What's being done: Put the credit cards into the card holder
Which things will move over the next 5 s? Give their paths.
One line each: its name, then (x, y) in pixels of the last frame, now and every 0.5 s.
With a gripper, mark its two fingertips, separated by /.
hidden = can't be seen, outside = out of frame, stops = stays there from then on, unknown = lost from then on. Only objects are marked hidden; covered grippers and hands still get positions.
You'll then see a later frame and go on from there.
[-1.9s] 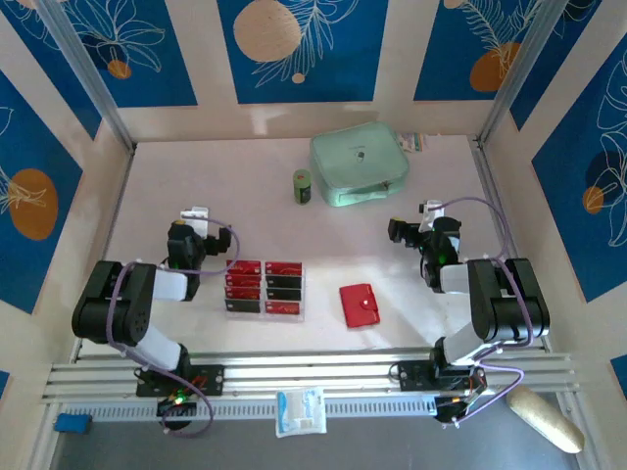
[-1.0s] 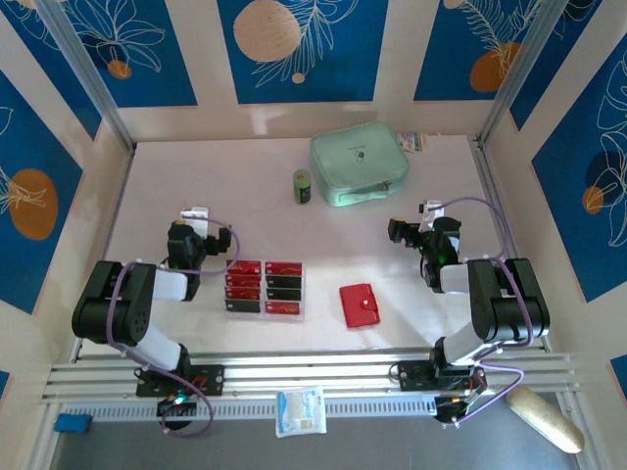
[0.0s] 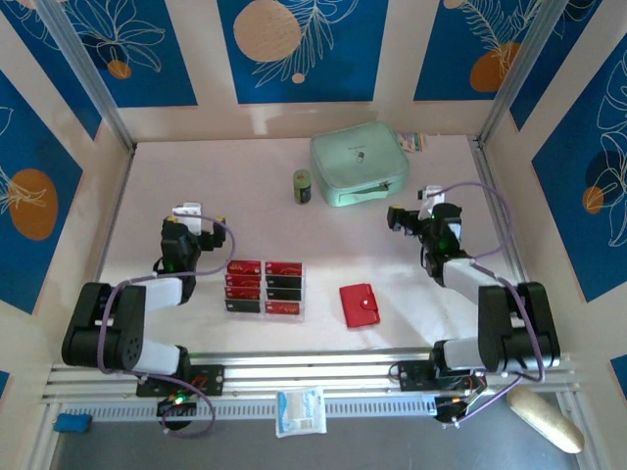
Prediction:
clear tray of red and black cards: (265, 290) (265, 290) (265, 290) (265, 290) (265, 290) (265, 290) (265, 289) (268, 285) (291, 261) (322, 236) (330, 230)
robot's left gripper: (181, 217)/(216, 218) (154, 208)/(190, 197) (175, 227)/(209, 215) (187, 254)/(218, 239) (175, 297)/(206, 277) (170, 306)/(201, 284) (178, 304)/(209, 284) (188, 297)/(219, 279) (211, 276)/(242, 262) (244, 238)/(275, 228) (248, 227)/(279, 219)
robot's right gripper: (397, 208)/(430, 207) (421, 190)/(453, 205) (390, 211)/(412, 219) (365, 251)/(386, 253) (331, 315)/(354, 304) (308, 320)/(332, 305) (297, 317)/(319, 301) (305, 301)/(328, 287) (323, 275)/(347, 265) (345, 253)/(369, 247) (348, 247)/(372, 242)

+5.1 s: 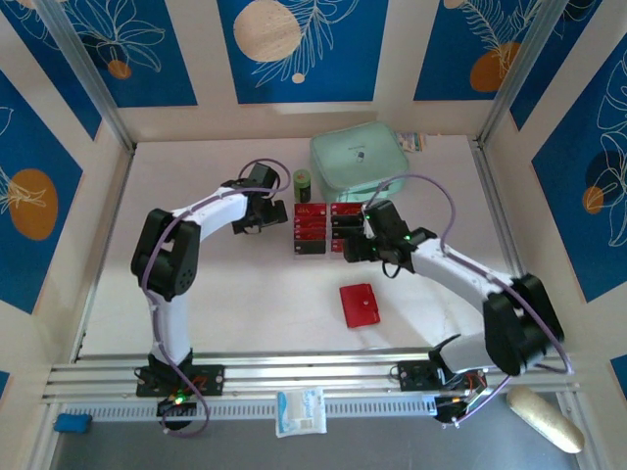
red card holder: (360, 305) (360, 305) (358, 305) (357, 304) (355, 303) (346, 295) (319, 258) (314, 256) (319, 259) (320, 249) (309, 241)
robot's left gripper: (245, 226)/(276, 218) (215, 232)/(247, 220) (243, 264)/(273, 252) (249, 263)/(279, 251) (251, 262)/(281, 250) (256, 266)/(285, 252) (282, 246)/(302, 227) (302, 246)/(315, 228) (303, 249)/(315, 230) (303, 251)/(313, 227) (312, 240)/(315, 215)
robot's right gripper: (351, 249)/(376, 245) (372, 290)/(390, 296) (373, 311)/(386, 318) (366, 309)/(378, 316) (367, 311)/(375, 317) (359, 301)/(360, 301) (334, 266)/(334, 267) (323, 258)/(323, 258) (327, 259)/(328, 260) (329, 248)/(330, 248) (320, 242)/(320, 242)

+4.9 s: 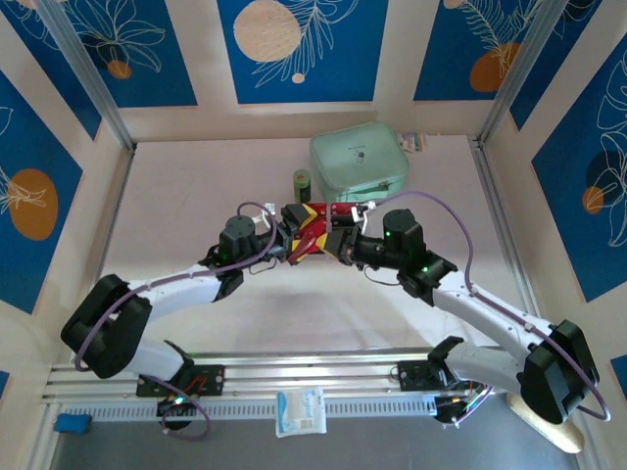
red card holder: (309, 241) (311, 239) (311, 238) (306, 241) (299, 248) (294, 253) (297, 249) (300, 245) (304, 240) (309, 235) (313, 233)
robot's left gripper: (312, 241)/(315, 215) (308, 232)/(311, 215) (304, 229)/(307, 221) (296, 237)/(297, 236) (292, 242)/(293, 241) (288, 244)/(289, 243) (289, 239)/(290, 238) (292, 236)/(293, 235) (298, 230)/(299, 229) (303, 225)/(303, 224) (306, 223)/(306, 221)
robot's right gripper: (319, 241)/(319, 241) (328, 252)/(328, 252) (328, 252)/(328, 252) (336, 250)/(348, 257) (300, 248)/(319, 251) (298, 254)/(313, 255) (339, 279)/(351, 280) (322, 256)/(345, 264) (310, 244)/(328, 252) (327, 244)/(334, 251) (329, 239)/(335, 245)

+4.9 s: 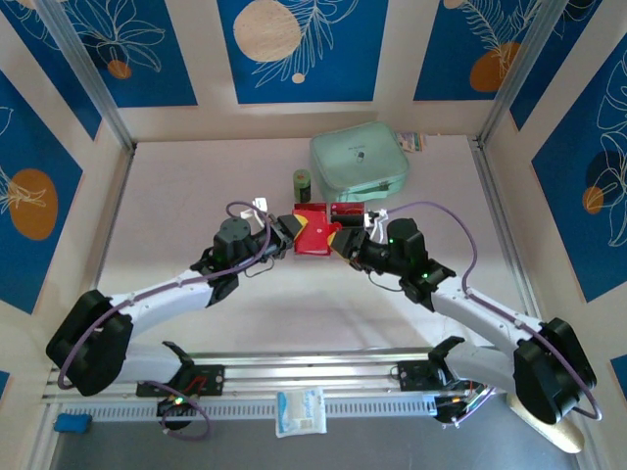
red card holder: (312, 233) (315, 233) (316, 234) (316, 234) (316, 232) (318, 231) (320, 232) (326, 240) (333, 252) (330, 257) (328, 261)
robot's left gripper: (305, 223)/(306, 222) (307, 223)/(307, 222) (308, 224)/(308, 223) (309, 224)/(310, 223) (309, 223)/(310, 222) (311, 224)/(311, 223) (314, 221)/(314, 220) (299, 250)/(309, 230) (286, 223)/(314, 213) (296, 232)/(330, 234) (302, 230)/(336, 234)
robot's right gripper: (328, 240)/(334, 246) (330, 237)/(335, 243) (333, 242)/(338, 247) (331, 243)/(336, 249) (331, 240)/(336, 246) (334, 238)/(336, 241) (335, 241)/(336, 241) (345, 246)/(345, 247) (349, 258)/(349, 259) (346, 263)/(346, 263) (343, 266)/(343, 266)

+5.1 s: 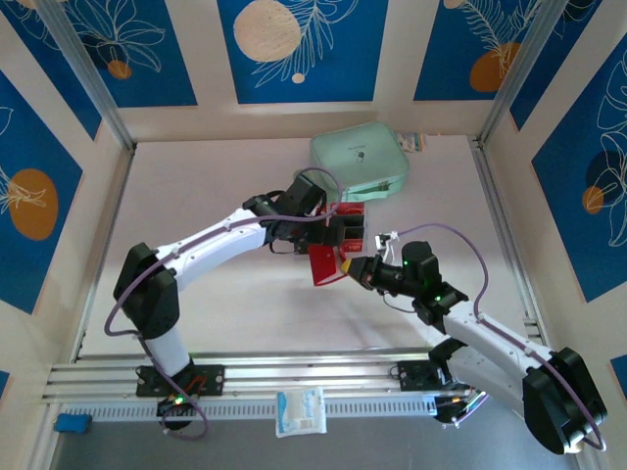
red card holder: (327, 261) (325, 270) (322, 278) (319, 286) (312, 289) (296, 289) (290, 290) (292, 290) (290, 290) stops
robot's left gripper: (302, 232)/(336, 236) (288, 237)/(323, 243) (269, 257)/(304, 264) (263, 271)/(297, 279) (257, 273)/(290, 283) (248, 270)/(281, 282) (244, 273)/(277, 285) (241, 268)/(275, 278) (233, 273)/(268, 282) (230, 277)/(264, 283) (230, 281)/(265, 285)
robot's right gripper: (343, 266)/(343, 266) (344, 269)/(345, 269) (347, 272)/(348, 272) (344, 286)/(344, 286) (339, 292)/(339, 292) (319, 291)/(319, 291) (320, 288)/(327, 291) (312, 277)/(314, 278) (308, 283)/(309, 283) (325, 291)/(326, 291) (323, 286)/(324, 286)

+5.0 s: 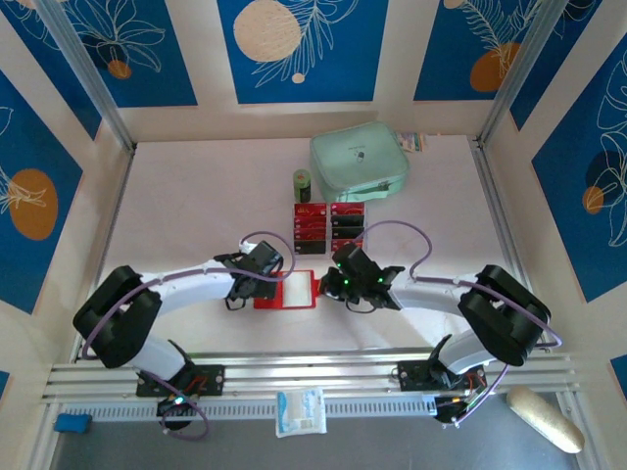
clear tray of red and black cards: (330, 230) (330, 230) (330, 230) (331, 227) (336, 221) (339, 220) (341, 219) (352, 218) (364, 218) stops
robot's right gripper: (324, 286)/(324, 286) (297, 260)/(298, 260) (291, 257)/(291, 257) (299, 243)/(299, 243) (317, 236)/(317, 236) (306, 233)/(306, 233) (288, 221)/(288, 221) (302, 223)/(302, 223) (310, 220)/(311, 220) (310, 261)/(328, 260) (325, 277)/(326, 277)

